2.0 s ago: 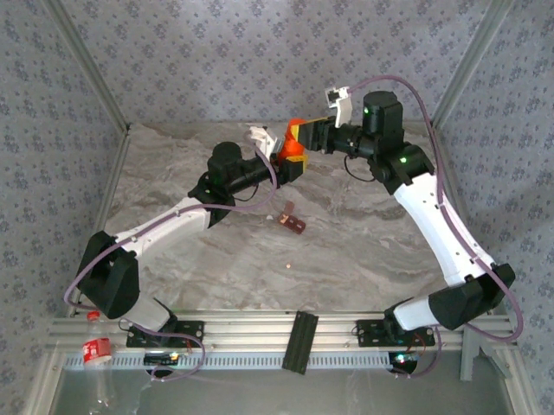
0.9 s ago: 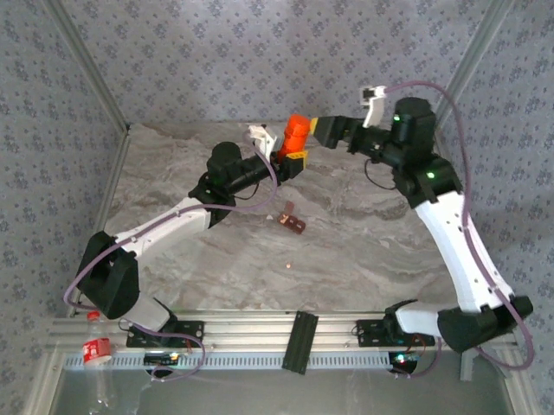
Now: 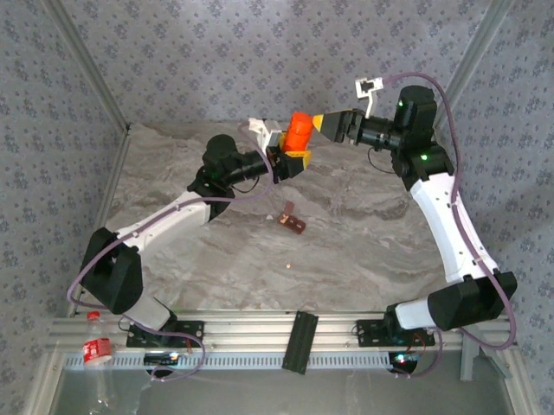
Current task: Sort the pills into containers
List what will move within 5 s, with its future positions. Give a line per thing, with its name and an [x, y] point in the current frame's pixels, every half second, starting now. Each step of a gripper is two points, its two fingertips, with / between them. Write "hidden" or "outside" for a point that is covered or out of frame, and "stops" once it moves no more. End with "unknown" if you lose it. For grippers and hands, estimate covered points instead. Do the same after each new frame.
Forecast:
orange pill bottle: [297, 135] [298, 137] [297, 138] [298, 138] [297, 137] [297, 136] [297, 143] [296, 152] stops
robot's left gripper: [303, 140]/[310, 153] [303, 143]/[311, 155] [302, 146]/[310, 157] [304, 145]/[311, 156] [304, 144]/[311, 156] [304, 143]/[312, 155] [303, 149]/[311, 161] [301, 160]/[308, 171] [299, 157]/[307, 168] [294, 158]/[304, 170] [290, 153]/[302, 165]
robot's right gripper: [315, 119]/[326, 117] [302, 122]/[312, 122] [294, 129]/[305, 128] [304, 127]/[321, 126] [300, 128]/[317, 121] [300, 126]/[311, 122] [302, 133]/[311, 130] [303, 143]/[311, 142] [300, 140]/[308, 140] [297, 142]/[305, 144] [293, 138]/[303, 141]

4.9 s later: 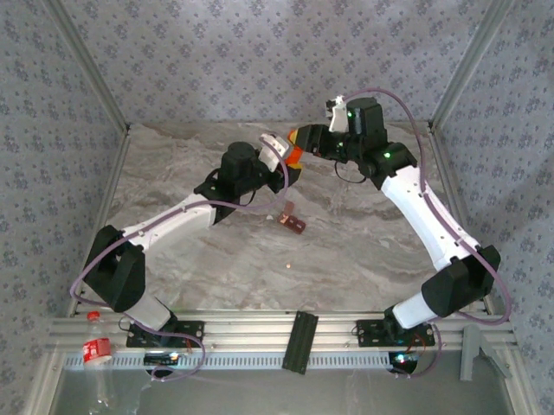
orange pill bottle: [293, 150] [299, 146] [291, 141] [295, 142] [296, 142] [293, 141] [289, 140] [288, 138] [291, 136] [296, 137] [296, 139]
robot's left gripper: [289, 154]/[301, 165] [299, 148]/[311, 160] [296, 147]/[303, 159] [304, 150]/[308, 162] [305, 151]/[309, 163] [304, 150]/[309, 161] [293, 146]/[303, 157] [291, 140]/[303, 150] [297, 141]/[304, 154] [305, 149]/[308, 161] [306, 149]/[309, 162]
robot's right gripper: [293, 138]/[302, 142] [299, 127]/[317, 135] [312, 131]/[329, 127] [300, 132]/[314, 125] [300, 131]/[307, 127] [298, 130]/[306, 127] [290, 128]/[299, 128] [290, 124]/[308, 127] [318, 119]/[334, 111] [302, 129]/[313, 120] [298, 131]/[305, 125]

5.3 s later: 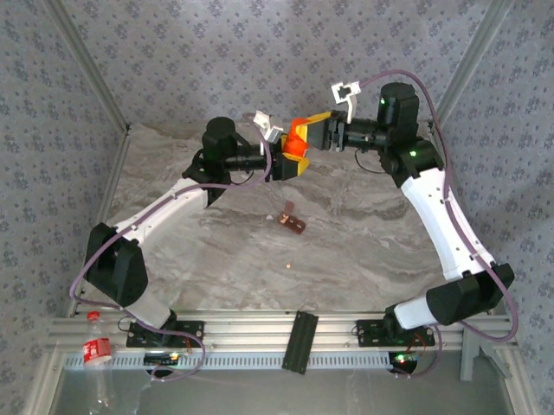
orange pill bottle: [296, 139] [290, 143] [289, 135] [293, 148] [298, 154] [300, 156] [300, 156] [300, 157] [297, 151] [293, 144] [294, 144]
robot's left gripper: [306, 148]/[309, 161] [301, 149]/[308, 160] [297, 139]/[307, 149] [300, 148]/[308, 163] [310, 159]/[314, 175] [312, 160]/[315, 176] [312, 160]/[315, 176] [312, 158]/[315, 174] [302, 152]/[313, 163] [296, 145]/[309, 156] [309, 144]/[314, 159]
robot's right gripper: [298, 130]/[304, 125] [288, 132]/[298, 128] [295, 127]/[311, 127] [315, 127]/[333, 117] [304, 151]/[314, 137] [298, 155]/[306, 141] [297, 153]/[304, 142] [296, 151]/[304, 142] [293, 142]/[303, 140] [327, 123]/[347, 129] [314, 140]/[329, 124]

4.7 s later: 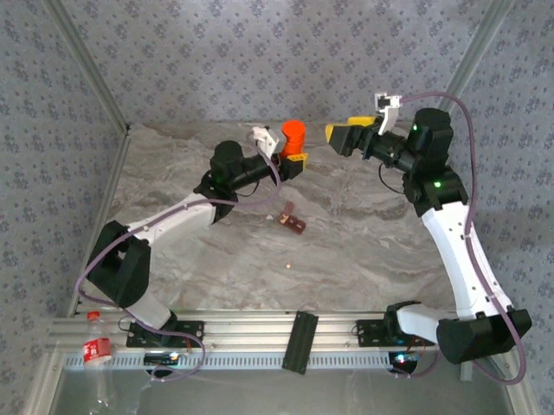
orange pill bottle: [292, 141] [296, 145] [300, 150] [303, 150] [301, 138] [305, 140] [307, 147] stops
robot's left gripper: [298, 142]/[307, 155] [312, 150]/[315, 165] [313, 156]/[316, 170] [314, 155]/[321, 168] [299, 136]/[313, 145] [305, 141]/[317, 153] [315, 154]/[320, 168] [316, 154]/[320, 169] [316, 152]/[321, 166] [308, 145]/[321, 156] [314, 147]/[324, 160]
robot's right gripper: [328, 127]/[348, 122] [306, 146]/[318, 128] [299, 145]/[305, 135] [300, 144]/[308, 138] [300, 130]/[310, 129] [338, 118]/[359, 116] [320, 129]/[335, 118] [305, 139]/[318, 128] [306, 136]/[312, 130] [301, 128]/[311, 125] [327, 124]/[345, 118]

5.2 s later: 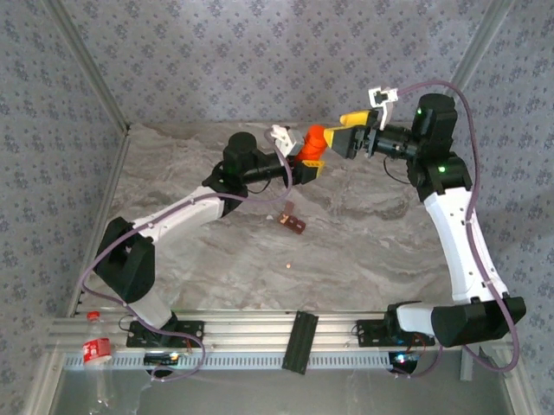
orange pill bottle: [312, 145] [312, 149] [313, 153] [323, 158] [339, 162] [352, 169] [358, 187] [362, 200] [363, 198] stops
robot's left gripper: [317, 148]/[324, 163] [322, 161]/[325, 176] [322, 160]/[325, 175] [318, 152]/[325, 173] [282, 140]/[304, 164] [251, 141]/[281, 156] [249, 144]/[279, 157] [249, 145]/[279, 158] [249, 146]/[279, 159] [241, 141]/[272, 151] [227, 142]/[258, 148]
robot's right gripper: [326, 132]/[341, 120] [310, 147]/[323, 135] [307, 155]/[319, 146] [308, 149]/[318, 143] [336, 132]/[351, 136] [359, 145]/[371, 155] [363, 168]/[372, 178] [366, 184]/[374, 194] [359, 176]/[377, 195] [343, 130]/[367, 145] [290, 221]/[300, 222]

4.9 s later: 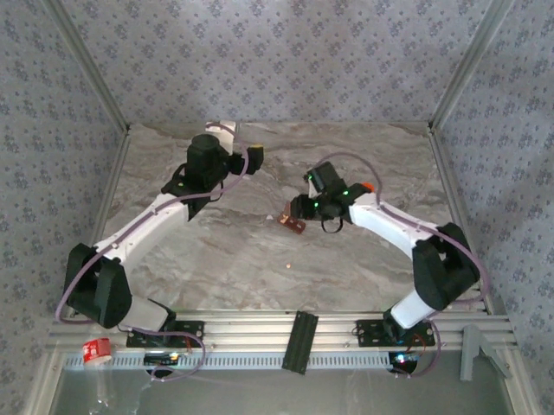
robot's left gripper: [227, 141]/[258, 147] [228, 144]/[259, 149] [229, 145]/[259, 150] [231, 151]/[261, 156] [242, 165]/[268, 171] [246, 175]/[269, 181] [258, 182]/[274, 187] [272, 192]/[273, 192] [279, 196]/[279, 196] [283, 204]/[283, 204] [285, 210]/[285, 210]
robot's right gripper: [294, 210]/[306, 211] [282, 232]/[287, 231] [292, 234]/[296, 234] [297, 228]/[301, 228] [300, 217]/[310, 218] stops

